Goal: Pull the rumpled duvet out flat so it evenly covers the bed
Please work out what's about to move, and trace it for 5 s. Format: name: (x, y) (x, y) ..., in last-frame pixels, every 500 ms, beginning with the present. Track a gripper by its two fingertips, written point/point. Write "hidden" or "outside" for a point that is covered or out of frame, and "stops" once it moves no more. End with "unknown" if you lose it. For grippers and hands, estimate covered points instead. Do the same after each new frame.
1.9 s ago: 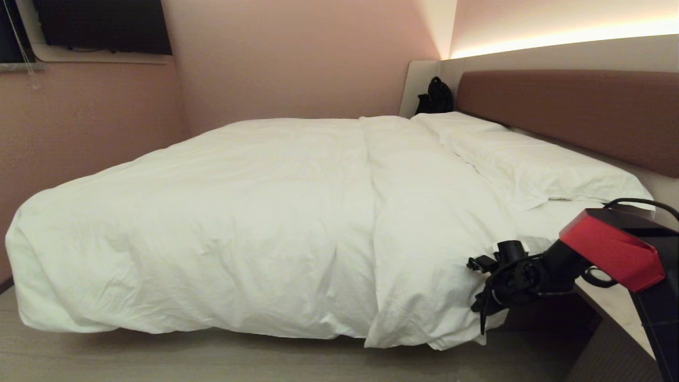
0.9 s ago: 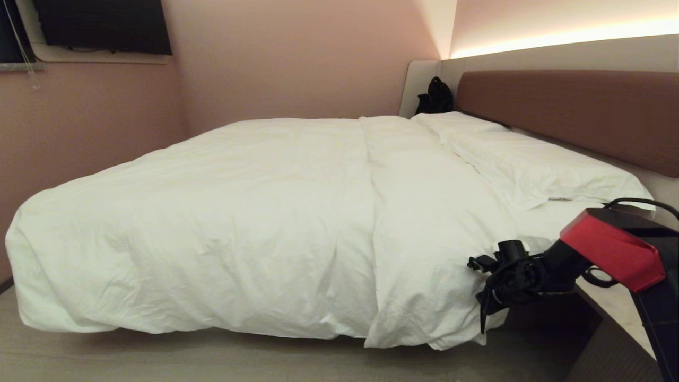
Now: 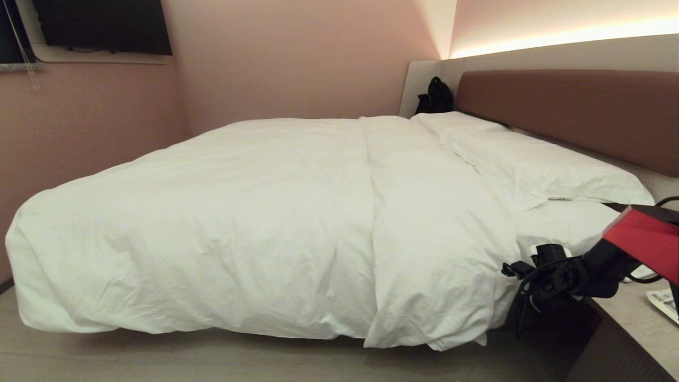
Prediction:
robot's right gripper: (520, 302)/(520, 302) (498, 275)/(498, 275) (486, 233)/(486, 233) (479, 226)/(479, 226) (482, 239)/(482, 239) (493, 270)/(493, 270) (507, 274)/(507, 274) (500, 291)/(500, 291) (475, 273)/(475, 273) (457, 266)/(457, 266) (454, 237)/(454, 237)

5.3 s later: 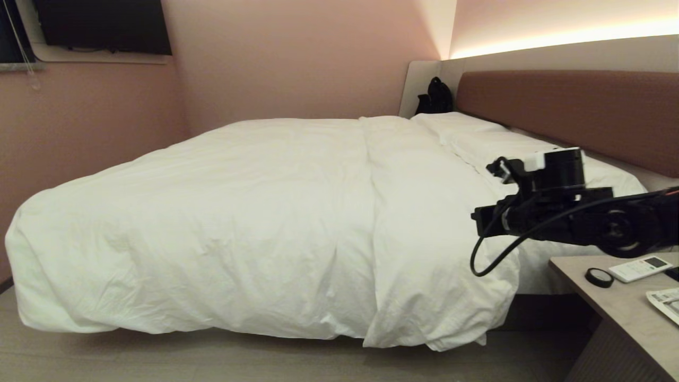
robot's right gripper: (471, 208)/(472, 208) (538, 192)/(538, 192) (649, 207)/(649, 207) outside outside outside outside outside outside outside outside

